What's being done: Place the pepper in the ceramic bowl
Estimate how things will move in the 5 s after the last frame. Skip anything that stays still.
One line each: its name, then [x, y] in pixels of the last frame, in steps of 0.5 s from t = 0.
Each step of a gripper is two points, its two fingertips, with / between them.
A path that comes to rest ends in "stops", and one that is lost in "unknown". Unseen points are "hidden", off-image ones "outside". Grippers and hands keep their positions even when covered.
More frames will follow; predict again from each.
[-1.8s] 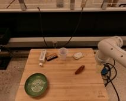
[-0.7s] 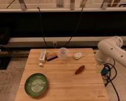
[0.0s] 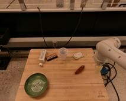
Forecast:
dark red pepper: [80, 70] [80, 70] [80, 70] [80, 70] [80, 70] [80, 70] [80, 70] [80, 70] [79, 70] [79, 71] [77, 70]
robot's right gripper: [96, 73]/[92, 59] [90, 75]/[86, 62] [88, 76]/[84, 64] [87, 77]/[83, 65] [86, 77]/[82, 65] [84, 77]/[81, 65] [83, 78]/[79, 66] [82, 78]/[78, 67] [80, 76]/[79, 70] [80, 75]/[79, 71] [77, 72]/[77, 71]

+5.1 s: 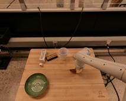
dark red pepper: [76, 70] [72, 70] [68, 71] [64, 71] [59, 72] [55, 73] [50, 74] [46, 75] [45, 75] [44, 76] [43, 76]
robot's right gripper: [77, 72]/[76, 71] [72, 72]/[72, 71] [69, 72]/[69, 71] [67, 72]/[66, 71] [62, 73]/[61, 72] [56, 74]/[55, 73] [52, 76]/[52, 75] [47, 77]/[46, 76] [46, 77]/[45, 77] [45, 77]/[44, 77] [46, 78]/[43, 76]

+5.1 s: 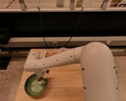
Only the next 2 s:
dark red pepper: [43, 76] [43, 76] [43, 76] [41, 81] [38, 86]
robot's right gripper: [46, 79]/[43, 76] [46, 79]/[43, 76] [47, 80]/[42, 76] [48, 81]/[40, 75] [47, 80]/[41, 76]

